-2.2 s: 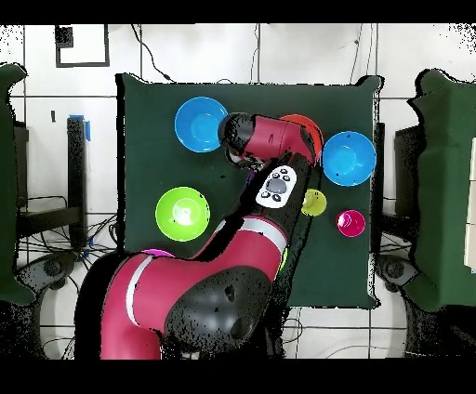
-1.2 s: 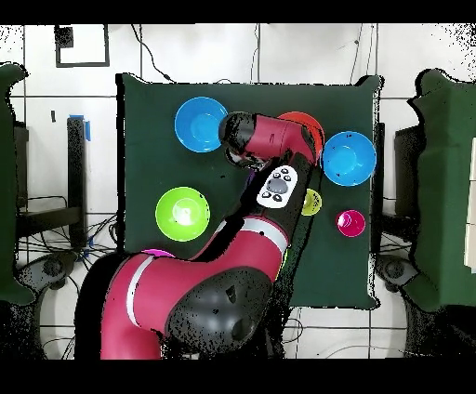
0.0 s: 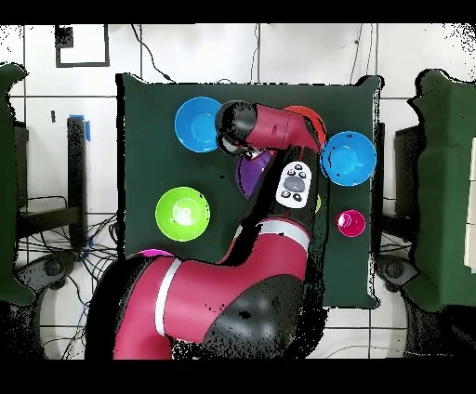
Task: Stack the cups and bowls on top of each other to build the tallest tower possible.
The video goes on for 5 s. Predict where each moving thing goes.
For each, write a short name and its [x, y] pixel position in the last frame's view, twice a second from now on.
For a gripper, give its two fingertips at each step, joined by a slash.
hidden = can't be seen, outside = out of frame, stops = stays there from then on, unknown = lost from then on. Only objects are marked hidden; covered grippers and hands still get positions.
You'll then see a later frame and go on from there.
purple bowl: [259, 175] [253, 174] [250, 168] [249, 164] [248, 162] [245, 164] [242, 166] [244, 164] [247, 167] [254, 175] [260, 180]
gripper: [252, 148]/[253, 149] [249, 144]/[249, 144] [248, 136]/[248, 136] [248, 129]/[248, 129] [246, 130]/[246, 130] [243, 132]/[243, 132] [239, 131]/[239, 131] [242, 129]/[242, 129] [244, 133]/[244, 133] [250, 144]/[250, 144] [256, 149]/[256, 149]

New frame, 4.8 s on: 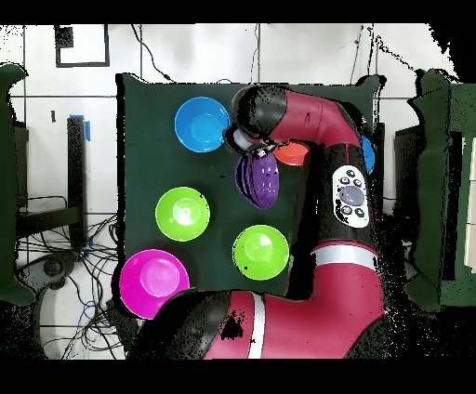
purple bowl: [258, 179] [263, 181] [264, 179] [265, 172] [265, 169] [268, 165] [275, 164] [282, 164] [285, 165] [285, 167] [283, 172]
gripper: [254, 147]/[254, 147] [257, 149]/[257, 149] [258, 146]/[258, 146] [260, 138]/[260, 138] [261, 135]/[261, 135] [265, 129]/[265, 129] [269, 129]/[269, 129] [272, 131]/[272, 131] [275, 133]/[275, 133] [273, 134]/[273, 134] [271, 139]/[271, 139]

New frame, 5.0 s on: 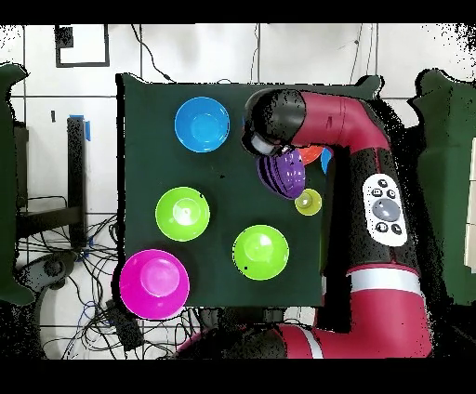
purple bowl: [283, 172] [288, 168] [287, 171] [287, 175] [287, 172] [292, 167] [301, 165] [311, 164] [317, 161] [315, 159] [312, 165]
gripper: [271, 139]/[271, 139] [274, 136]/[274, 136] [270, 137]/[270, 137] [270, 143]/[270, 143] [271, 139]/[271, 139] [275, 135]/[275, 135] [286, 133]/[286, 133] [297, 133]/[297, 133] [301, 131]/[301, 131] [295, 127]/[295, 127] [289, 133]/[289, 133]

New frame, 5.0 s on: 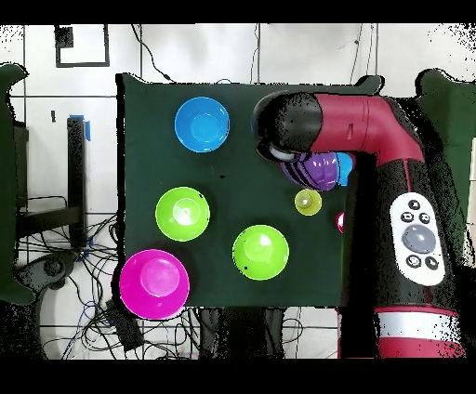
purple bowl: [312, 165] [309, 184] [313, 196] [312, 196] hidden hidden [314, 183] [316, 183] [317, 194] [313, 213] [307, 227]
gripper: [289, 133]/[289, 133] [285, 153]/[285, 153] [288, 170]/[288, 170] [290, 176]/[290, 176] [288, 177]/[288, 177] [285, 170]/[285, 170] [284, 166]/[284, 166] [287, 166]/[287, 166] [287, 181]/[287, 181] [285, 198]/[285, 198] [278, 214]/[278, 214]

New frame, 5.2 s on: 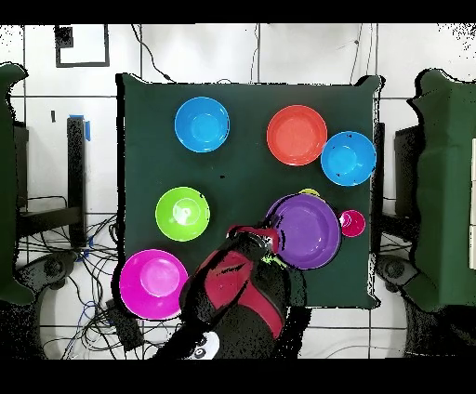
purple bowl: [303, 231] [296, 233] [294, 235] [290, 237] [284, 238] [278, 238] [276, 239] [277, 241] [277, 249] [276, 256] [275, 258]
gripper: [274, 216]/[274, 216] [268, 217]/[268, 217] [265, 219]/[265, 219] [263, 221]/[263, 221] [256, 222]/[256, 222] [250, 220]/[250, 220] [250, 222]/[250, 222] [250, 225]/[250, 225] [251, 231]/[251, 231] [250, 239]/[250, 239] [249, 241]/[249, 241]

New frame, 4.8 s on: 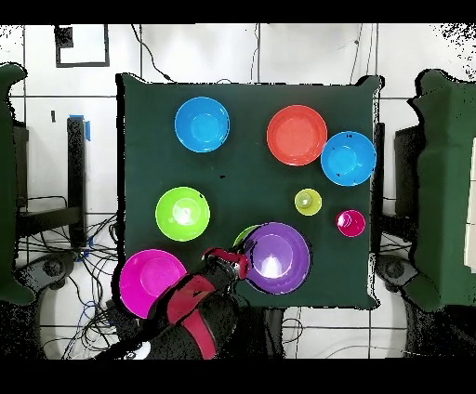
purple bowl: [275, 258] [274, 257] [268, 256] [264, 256] [261, 256] [260, 256] [261, 256] [263, 259] [267, 262] stops
gripper: [249, 240]/[249, 240] [248, 240]/[248, 240] [243, 240]/[243, 240] [238, 240]/[238, 240] [236, 240]/[236, 240] [236, 240]/[236, 240] [236, 240]/[236, 240] [240, 243]/[240, 243] [243, 244]/[243, 244] stops

